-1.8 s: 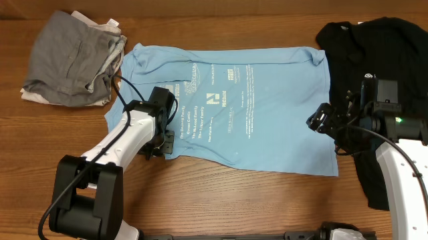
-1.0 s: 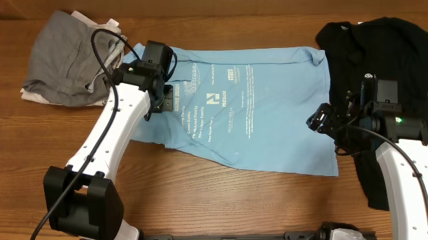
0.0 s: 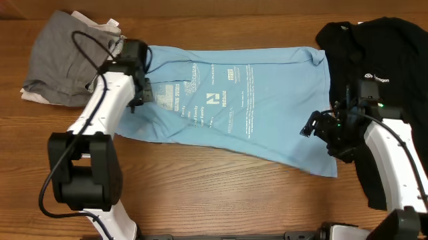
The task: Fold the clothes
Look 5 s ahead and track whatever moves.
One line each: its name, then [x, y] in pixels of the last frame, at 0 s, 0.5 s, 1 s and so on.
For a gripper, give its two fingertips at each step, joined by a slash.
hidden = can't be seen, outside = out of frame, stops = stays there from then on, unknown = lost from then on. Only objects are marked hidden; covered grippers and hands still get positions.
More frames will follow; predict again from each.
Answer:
light blue T-shirt: [227, 103] [227, 101] [227, 101] [227, 99] [227, 99] [226, 99] [226, 99] [225, 99] [223, 95] [220, 91] [219, 91]
robot's left gripper: [133, 100]/[133, 100] [134, 82]/[135, 82] [135, 77]/[135, 77] [129, 68]/[129, 68] [121, 66]/[135, 62] [117, 80]/[139, 76] [118, 81]/[141, 77] [118, 81]/[141, 77] [116, 87]/[138, 83] [116, 90]/[137, 87] [116, 86]/[138, 82]
robot's right gripper: [301, 133]/[329, 151] [301, 132]/[328, 151] [301, 132]/[328, 150] [301, 132]/[328, 150] [301, 131]/[328, 150] [305, 148]/[331, 171] [305, 164]/[319, 179] [310, 173]/[310, 173] [321, 151]/[321, 151] [331, 152]/[331, 152] [323, 105]/[323, 105]

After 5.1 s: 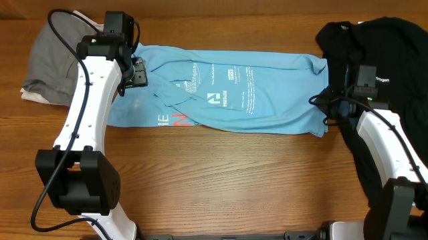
light blue T-shirt: [219, 91] [219, 91] [219, 91] [219, 91] [219, 91] [219, 90] [217, 86] [223, 97] [229, 107] [224, 102] [221, 99]
robot's left gripper: [116, 85]/[138, 81] [155, 83]/[176, 87] [149, 91]/[165, 89] [152, 85]/[165, 85] [157, 90]/[166, 92] [159, 94]/[159, 95] [137, 69]/[138, 69] [133, 92]/[133, 92] [139, 126]/[139, 126] [141, 119]/[141, 119] [140, 91]/[140, 91]
robot's right gripper: [321, 102]/[321, 102] [321, 100]/[321, 100] [320, 101]/[320, 101] [320, 101]/[320, 101] [320, 103]/[320, 103] [320, 103]/[320, 103] [326, 103]/[326, 103] [342, 125]/[342, 125] [348, 156]/[348, 156] [348, 138]/[348, 138] [337, 117]/[338, 117]

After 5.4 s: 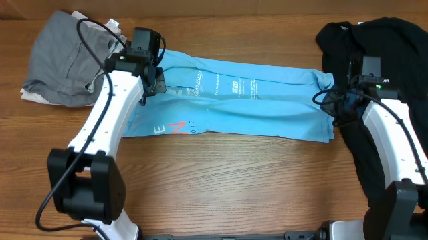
robot's left gripper: [145, 88]/[145, 88] [148, 89]/[148, 89] [144, 91]/[154, 89] [114, 89]/[147, 85] [127, 52]/[160, 50] [155, 73]/[155, 73] [165, 89]/[165, 89] [146, 106]/[147, 106] [144, 78]/[146, 78] [155, 79]/[172, 79] [162, 84]/[171, 84]
robot's right gripper: [330, 109]/[330, 109] [325, 114]/[325, 114] [321, 111]/[328, 115] [322, 87]/[345, 98] [319, 80]/[346, 91] [319, 77]/[346, 88] stops

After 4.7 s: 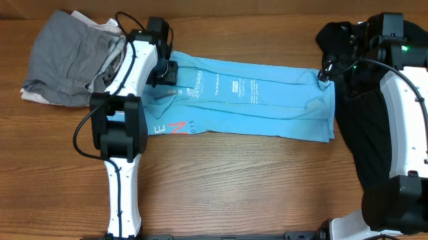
robot's left gripper: [157, 83]/[173, 83] [164, 83]/[170, 83] [167, 84]/[167, 84] [161, 85]/[171, 85] [158, 80]/[171, 81] [183, 73]/[198, 76] [185, 81]/[197, 85] [187, 85]/[190, 85] [179, 77]/[183, 79] [178, 74]/[186, 76] [176, 80]/[184, 82]

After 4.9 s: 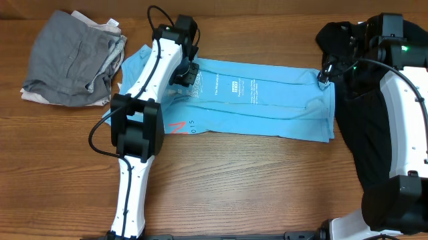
robot's left gripper: [178, 82]/[185, 84] [174, 84]/[180, 85] [172, 90]/[172, 90] [166, 89]/[171, 90] [160, 87]/[178, 90] [160, 86]/[178, 89] [160, 85]/[178, 88] [153, 85]/[172, 88] [139, 85]/[158, 87] [148, 56]/[169, 59] [154, 55]/[172, 58]
robot's right gripper: [318, 77]/[347, 89] [318, 77]/[347, 89] [318, 77]/[347, 89] [317, 71]/[344, 82] [306, 79]/[326, 89] [312, 74]/[330, 83] [319, 82]/[322, 84] [329, 83]/[329, 83] [335, 90]/[351, 99] [326, 88]/[344, 98] [318, 87]/[338, 97]

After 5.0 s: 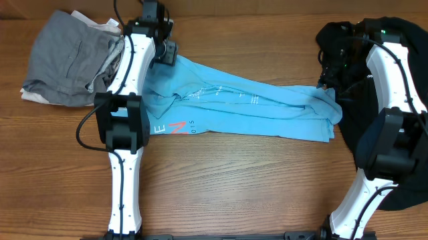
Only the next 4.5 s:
light blue T-shirt: [215, 102] [213, 102] [209, 101] [207, 99] [207, 99] [207, 100] [207, 101] [221, 104] [212, 103] [202, 103]
robot's left gripper: [154, 55]/[172, 58] [160, 62]/[160, 62] [125, 66]/[149, 63] [120, 48]/[152, 45] [104, 30]/[141, 26] [110, 28]/[147, 25] [106, 28]/[144, 26] [105, 28]/[143, 26] [105, 29]/[143, 28] [105, 31]/[143, 30]
robot's right gripper: [318, 87]/[338, 97] [317, 87]/[338, 97] [317, 86]/[338, 97] [307, 106]/[329, 116] [306, 98]/[326, 106] [307, 104]/[307, 104] [320, 114]/[321, 114] [334, 95]/[335, 95] [279, 93]/[280, 93] [248, 92]/[248, 92]

